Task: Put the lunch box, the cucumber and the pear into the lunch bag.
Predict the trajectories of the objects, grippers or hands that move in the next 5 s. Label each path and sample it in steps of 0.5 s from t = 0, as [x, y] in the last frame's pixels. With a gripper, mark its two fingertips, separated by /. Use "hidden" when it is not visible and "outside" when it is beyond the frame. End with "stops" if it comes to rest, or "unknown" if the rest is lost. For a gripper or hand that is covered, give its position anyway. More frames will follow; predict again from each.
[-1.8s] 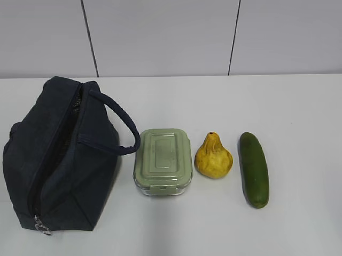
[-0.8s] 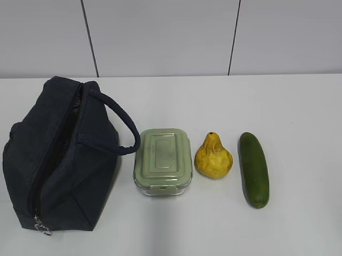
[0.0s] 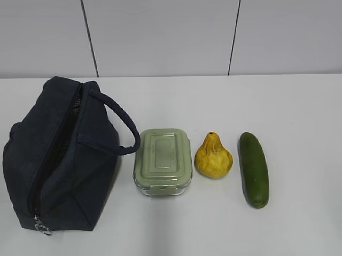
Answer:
robot's left gripper: outside outside outside [18, 124]/[28, 128] [25, 101]/[34, 101] outside/[11, 126] outside/[7, 138] [8, 144]/[20, 147] [20, 151]/[24, 152] [22, 150]/[22, 150] [22, 149]/[22, 149]
robot's right gripper: outside outside outside [330, 177]/outside [284, 156]/[299, 156] [297, 145]/[313, 145] [275, 165]/[291, 162] [270, 164]/[286, 161] [267, 158]/[283, 155] [250, 169]/[277, 168] [235, 167]/[263, 170]

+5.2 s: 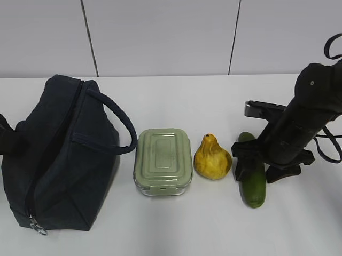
green cucumber: [252, 170] [188, 139] [117, 105] [56, 79] [67, 111] [91, 120] [75, 142] hidden hidden hidden hidden
robot's left gripper: [22, 149]/[23, 149] [23, 148]/[23, 148] [24, 148]/[24, 148] [24, 147]/[24, 147] [25, 145]/[25, 145] stops
robot's right gripper: [239, 177]/[266, 179] [257, 150]/[275, 149] [133, 83]/[153, 80] [37, 89]/[62, 90] [59, 124]/[81, 121] [86, 135]/[108, 130] [68, 125]/[103, 117] [149, 92]/[179, 81] [197, 114]/[218, 104] [194, 140]/[213, 130] [197, 146]/[211, 138]

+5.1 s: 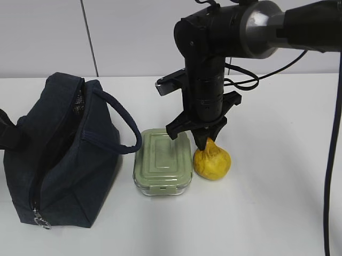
yellow pear: [212, 159] [176, 115] [92, 86] [56, 113] [71, 150] hidden hidden hidden hidden hidden hidden
robot's left gripper: [24, 143]/[24, 143] [24, 143]/[24, 143] [24, 144]/[24, 144] [24, 145]/[24, 145] [24, 145]/[24, 145] [23, 146]/[23, 146] [23, 147]/[23, 147] [22, 150]/[22, 150] stops
robot's right gripper: [201, 144]/[207, 141] [197, 94]/[202, 91] [80, 49]/[87, 48] [69, 105]/[76, 102] [74, 125]/[93, 114] [106, 103]/[133, 92] [189, 129]/[209, 133] [182, 153]/[201, 161] [176, 150]/[195, 159] [175, 155]/[190, 162] [177, 156]/[185, 160]

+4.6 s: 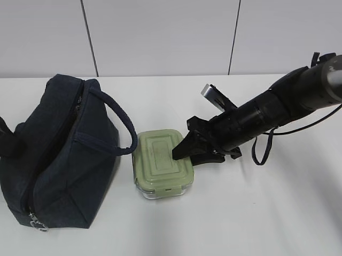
navy lunch bag: [61, 154] [61, 154] [61, 154] [61, 154] [61, 154] [65, 155] [70, 155] [61, 155] [53, 156] stops
green-lidded lunch box: [162, 164] [167, 158] [164, 130] [126, 81] [77, 67] [92, 109] [111, 129] [84, 140] [58, 148] stops
robot's right gripper: [176, 155]/[187, 161] [176, 156]/[185, 161] [193, 122]/[201, 126] [183, 70]/[191, 76] [98, 54]/[114, 59] [98, 90]/[113, 92] [122, 114]/[136, 111] [96, 118]/[111, 114] [52, 128]/[71, 123] [54, 99]/[87, 85] [64, 106]/[91, 96]

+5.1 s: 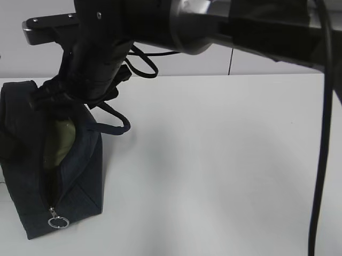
navy lunch bag: [51, 156] [60, 152] [102, 139] [139, 141] [148, 143] stops
green-lidded lunch box: [57, 147] [66, 140] [108, 133] [145, 134] [153, 136] stops
robot's left gripper: [21, 154]/[21, 154] [26, 145]/[26, 145] [52, 119]/[52, 119] [103, 118]/[103, 118] [101, 118]/[106, 119] [82, 98]/[96, 102] [37, 133]/[51, 142] [18, 145]/[32, 155] stops
robot's right gripper: [61, 112]/[88, 102] [96, 102]/[96, 102] [150, 103]/[150, 103] [184, 117]/[184, 117] [177, 116]/[186, 113] [159, 79]/[192, 71] [122, 191]/[155, 162] [121, 244]/[144, 219] [115, 243]/[136, 222] [111, 232]/[130, 214] [103, 215]/[121, 200]

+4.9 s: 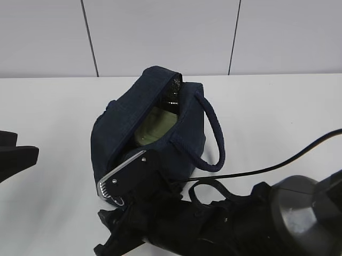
robot's left gripper: [19, 145]/[32, 155] [18, 145]/[32, 154] [18, 145]/[32, 154] [20, 150]/[33, 159] [34, 171]/[46, 180] [39, 175]/[50, 185] [70, 162]/[79, 173] [98, 167]/[106, 177] [96, 164]/[103, 175] [89, 152]/[97, 163] [94, 154]/[101, 168]
robot's right gripper: [103, 216]/[123, 200] [118, 212]/[118, 212] [119, 215]/[119, 215] [113, 192]/[113, 192] [101, 171]/[101, 171] [102, 160]/[102, 160] [111, 152]/[111, 152] stops

